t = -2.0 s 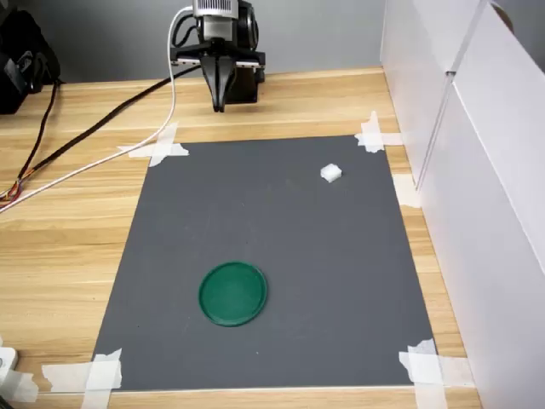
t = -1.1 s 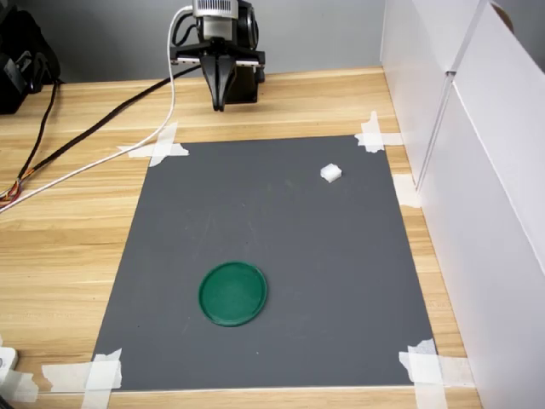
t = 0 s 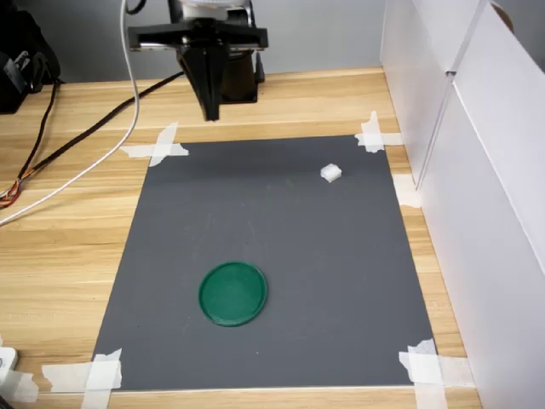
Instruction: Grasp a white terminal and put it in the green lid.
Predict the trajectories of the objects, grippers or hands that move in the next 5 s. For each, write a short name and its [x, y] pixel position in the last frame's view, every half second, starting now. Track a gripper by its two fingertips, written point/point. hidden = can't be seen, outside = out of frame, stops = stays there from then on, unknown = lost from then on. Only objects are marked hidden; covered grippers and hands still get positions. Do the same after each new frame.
white terminal block: [331, 173] [331, 173] [331, 173] [331, 173] [331, 173] [331, 173] [331, 173] [331, 173] [331, 173] [332, 173] [331, 161]
gripper: [211, 120]/[211, 120] [298, 122]/[298, 122] [321, 118]/[321, 119] [334, 109]/[324, 132] [325, 114]/[318, 144] [321, 138]/[316, 171] [325, 156]/[319, 188] [334, 153]/[328, 186] [338, 154]/[330, 187] [336, 160]/[331, 181] [329, 158]/[325, 177]

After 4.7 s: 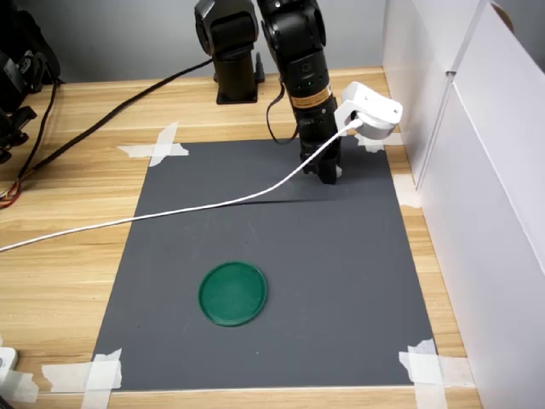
white terminal block: [332, 173] [331, 154] [317, 148] [265, 178] [214, 227] [215, 257] [225, 265] [226, 274] [223, 276] [219, 285] [216, 295]
gripper: [334, 162]/[329, 180] [327, 148]/[323, 166] [337, 125]/[331, 145] [273, 166]/[252, 183] [222, 221]/[193, 239] [232, 253]/[205, 272] [252, 258]/[229, 278] [241, 263]/[216, 282] [238, 268]/[211, 287] [232, 269]/[204, 288] [241, 270]/[207, 291]

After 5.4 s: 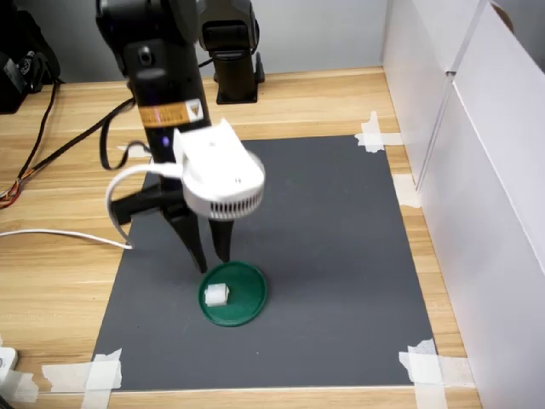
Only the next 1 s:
gripper: [225, 255]/[203, 264] [181, 94]/[181, 94] outside

